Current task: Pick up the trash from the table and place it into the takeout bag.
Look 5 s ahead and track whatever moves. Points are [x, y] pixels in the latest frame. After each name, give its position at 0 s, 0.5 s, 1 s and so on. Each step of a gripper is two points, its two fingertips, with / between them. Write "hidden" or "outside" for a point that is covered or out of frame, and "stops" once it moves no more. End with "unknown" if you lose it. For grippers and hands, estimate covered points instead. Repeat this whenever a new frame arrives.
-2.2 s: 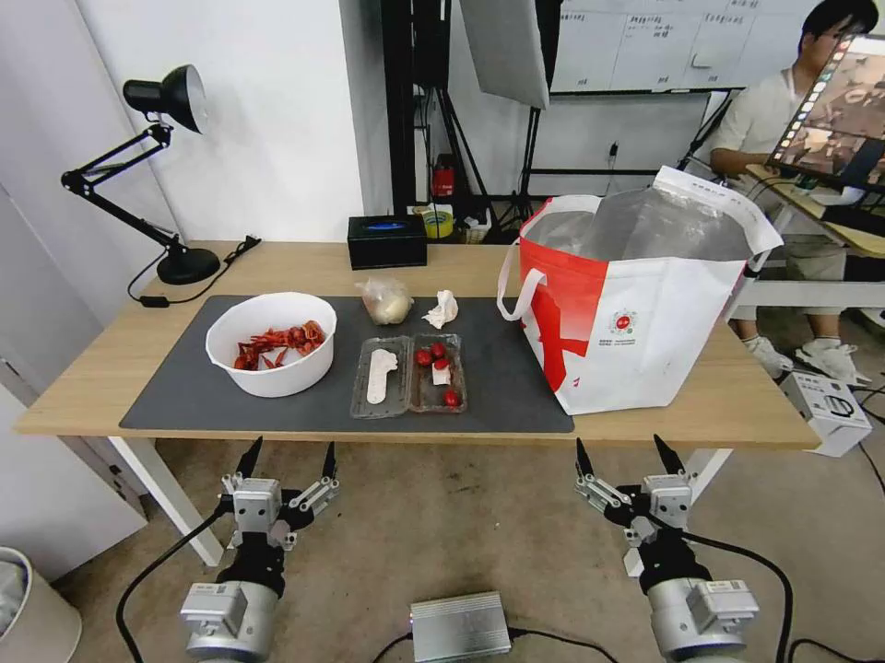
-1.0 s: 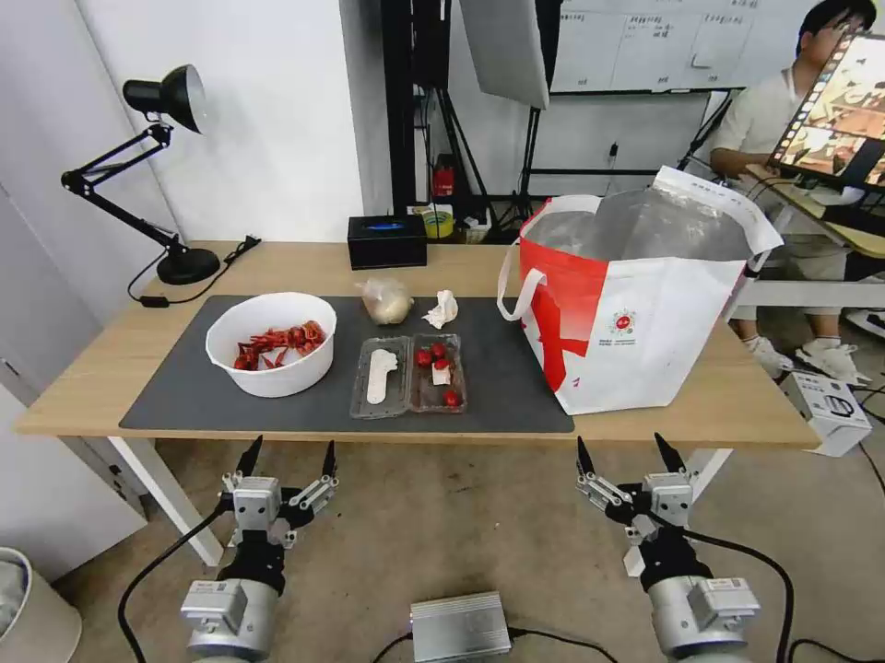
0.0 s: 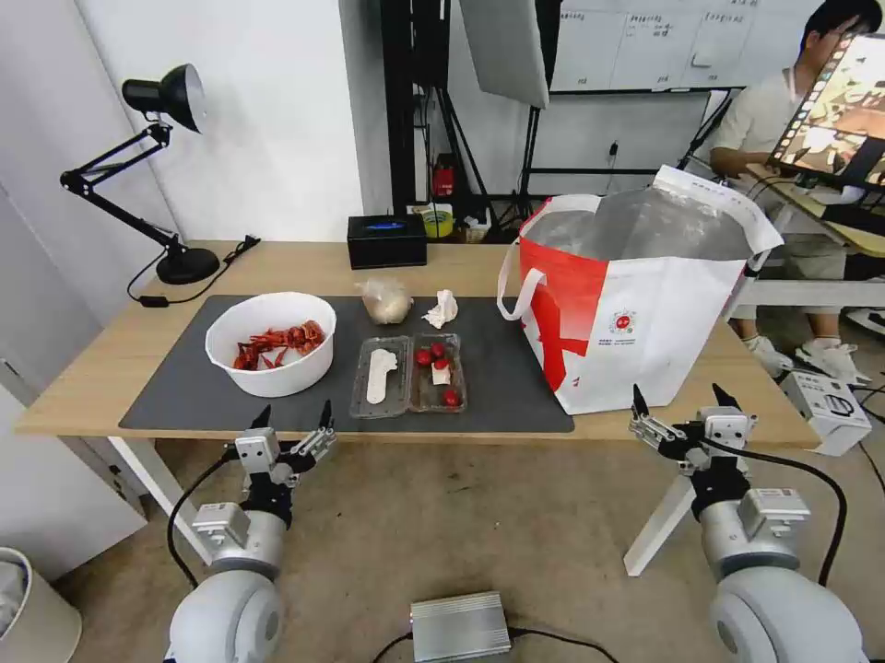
clear plastic clamshell box: [409, 374] [409, 374] [410, 374] [411, 374] [411, 374] [411, 374] [410, 373] [407, 368] [416, 366] [427, 363] [430, 367]
left gripper: [270, 405]/[328, 399] [312, 394]/[359, 374] [347, 389]/[395, 372] [375, 385]/[423, 370] [377, 386]/[421, 372] [378, 389]/[421, 374] [373, 384]/[416, 370] [362, 378]/[407, 360] [375, 373]/[417, 361] [396, 369]/[431, 366] [413, 367]/[435, 368]
right gripper: [635, 384]/[714, 383] [633, 388]/[711, 388] [634, 393]/[711, 392] [635, 397]/[711, 396] [636, 399]/[712, 398] [636, 401]/[712, 401] [635, 404]/[710, 404] [635, 409]/[708, 410] [630, 410]/[703, 413] [625, 410]/[697, 414] [607, 406]/[674, 411]

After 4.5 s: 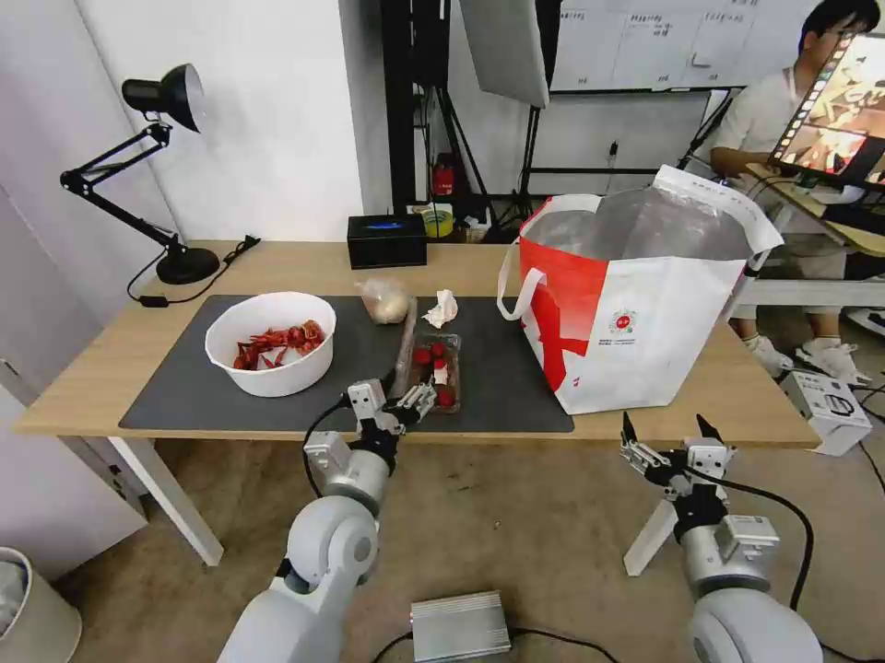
clear plastic clamshell box: [427, 363] [430, 367] [431, 370] [431, 372] [431, 372] [431, 372] [432, 372] [433, 371] [434, 371] [434, 370] [456, 356]
left gripper: [396, 369]/[431, 366] [413, 367]/[435, 368] [427, 373]/[439, 374] [436, 390]/[442, 387] [433, 387]/[440, 385] [433, 390]/[440, 388] [433, 390]/[440, 388] [428, 384]/[438, 385] [417, 369]/[432, 376] [405, 355]/[427, 367] [369, 355]/[407, 366]
right gripper: [625, 410]/[697, 414] [607, 406]/[674, 411] [575, 388]/[637, 397] [523, 349]/[575, 367] [480, 336]/[532, 351] [452, 337]/[503, 349] [443, 339]/[488, 357] [439, 345]/[475, 364] [445, 357]/[466, 368] [451, 369]/[458, 373] [472, 349]/[479, 354]

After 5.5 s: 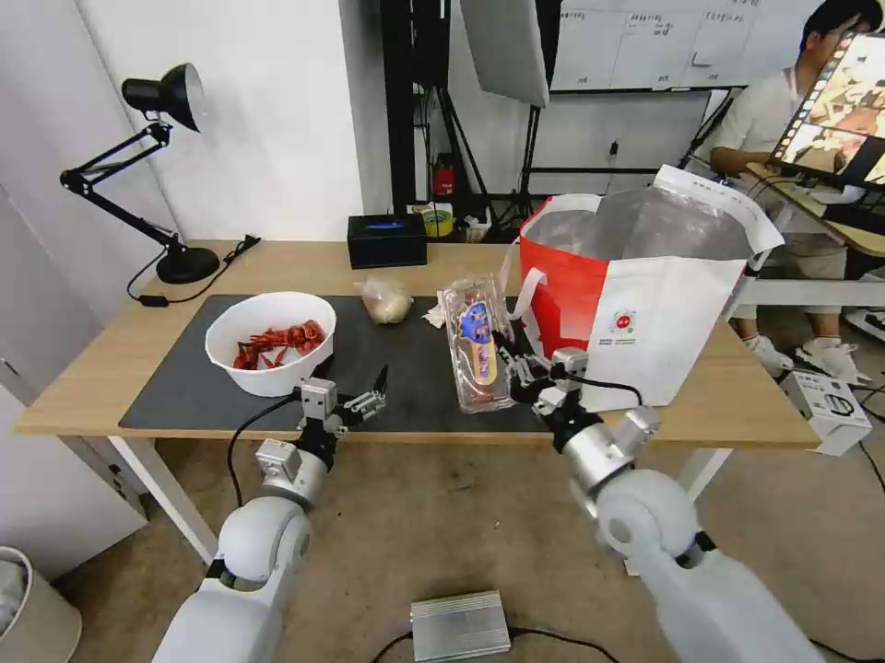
clear plastic clamshell box: [478, 343] [546, 268] [675, 166] [708, 159] [684, 186] [658, 224] [650, 240] hidden hidden hidden hidden
left gripper: [332, 355]/[386, 365] [308, 363]/[365, 372] [301, 374]/[357, 383] [301, 378]/[357, 385] [297, 374]/[353, 381] [296, 377]/[351, 383] [297, 374]/[354, 378] [295, 374]/[351, 378] [284, 380]/[341, 384] [274, 386]/[332, 389] [271, 394]/[329, 397]
right gripper: [492, 330]/[501, 336] [564, 258]/[574, 264] [698, 160]/[707, 164] [736, 149]/[743, 155] [711, 166]/[718, 173] [684, 203]/[691, 207] [671, 231]/[675, 203] [680, 209]/[696, 169] [642, 263]/[678, 238] [603, 318]/[661, 307] [574, 375]/[639, 370]

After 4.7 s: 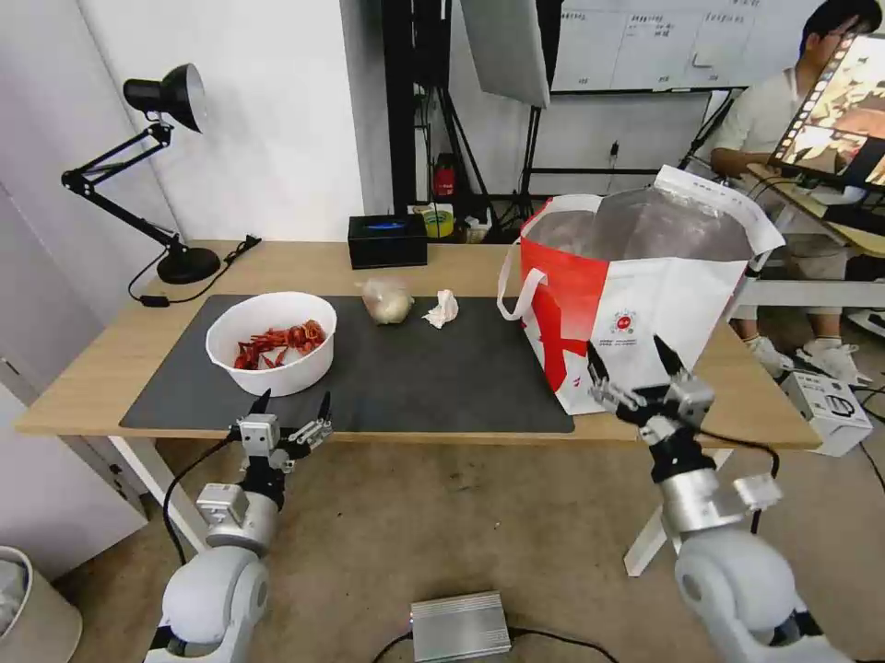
right gripper: [588, 340]/[654, 334] [566, 398]/[629, 394] [556, 398]/[621, 395] [538, 394]/[602, 385] [481, 355]/[538, 345] [431, 314]/[483, 304] [408, 287]/[457, 280] [408, 286]/[454, 280] [420, 291]/[454, 286] [433, 295]/[454, 292] [445, 300]/[454, 298]

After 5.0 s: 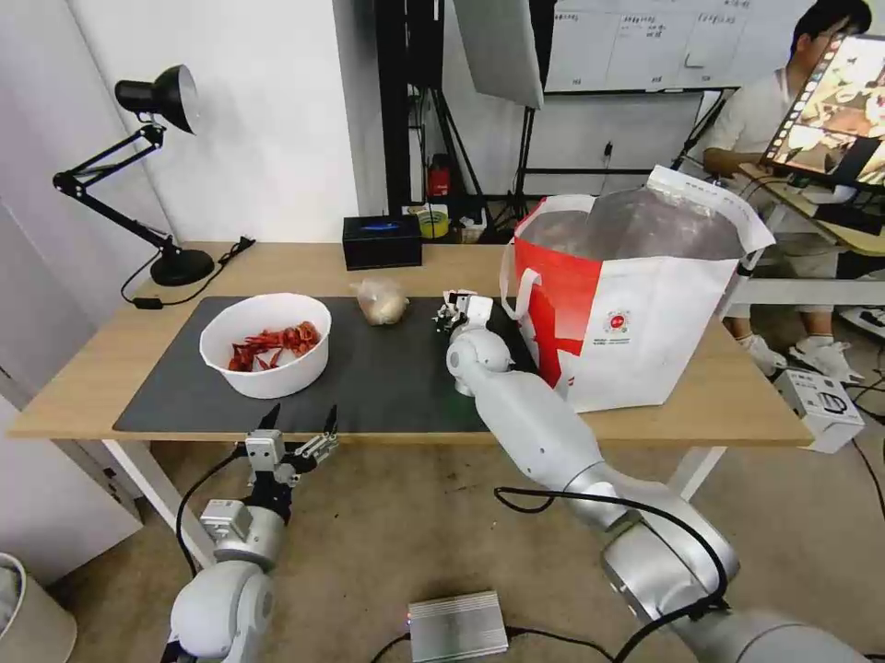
crumpled white tissue: [448, 307] [438, 311] [440, 302] [498, 269] [593, 221] [688, 173] [704, 175] [696, 199] [678, 245] hidden hidden
left gripper: [279, 402]/[336, 405] [281, 403]/[336, 405] [279, 399]/[335, 401] [281, 398]/[337, 400] [286, 399]/[342, 402] [291, 400]/[346, 404] [296, 397]/[351, 401] [299, 394]/[355, 398] [296, 394]/[353, 397] [299, 394]/[355, 398] [287, 395]/[344, 397]
right gripper: [445, 300]/[454, 298] [434, 305]/[442, 304] [440, 303]/[448, 302] [497, 276]/[506, 274] [589, 231]/[597, 230] [680, 186]/[688, 186] [698, 191]/[705, 189] [689, 206]/[702, 197] [655, 207]/[697, 180] [649, 174]/[711, 160] [617, 174]/[691, 156]

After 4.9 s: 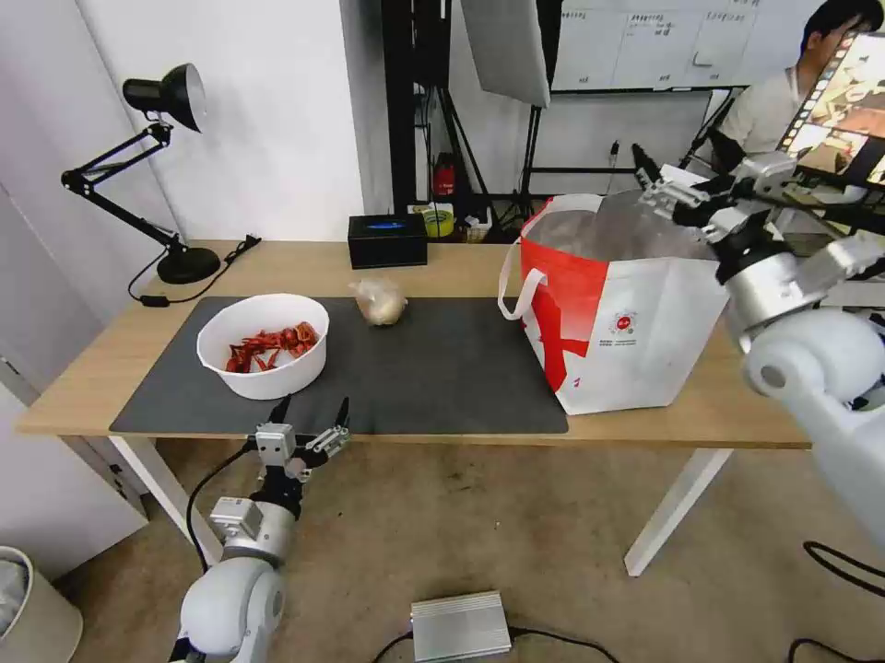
left gripper: [290, 394]/[347, 396] [272, 399]/[332, 401] [273, 401]/[332, 403] [274, 401]/[333, 403] [274, 402]/[332, 403] [272, 406]/[330, 406] [269, 409]/[328, 410] [261, 414]/[321, 414] [253, 420]/[314, 418] [253, 425]/[313, 422] [257, 429]/[317, 426]
right gripper: [635, 144]/[709, 128] [548, 297]/[618, 268] [535, 374]/[602, 360] [527, 412]/[593, 403] [523, 420]/[588, 411] [525, 412]/[589, 407] [520, 385]/[583, 384] [468, 340]/[526, 338] [415, 296]/[469, 292] [390, 274]/[440, 270] [382, 268]/[429, 265]

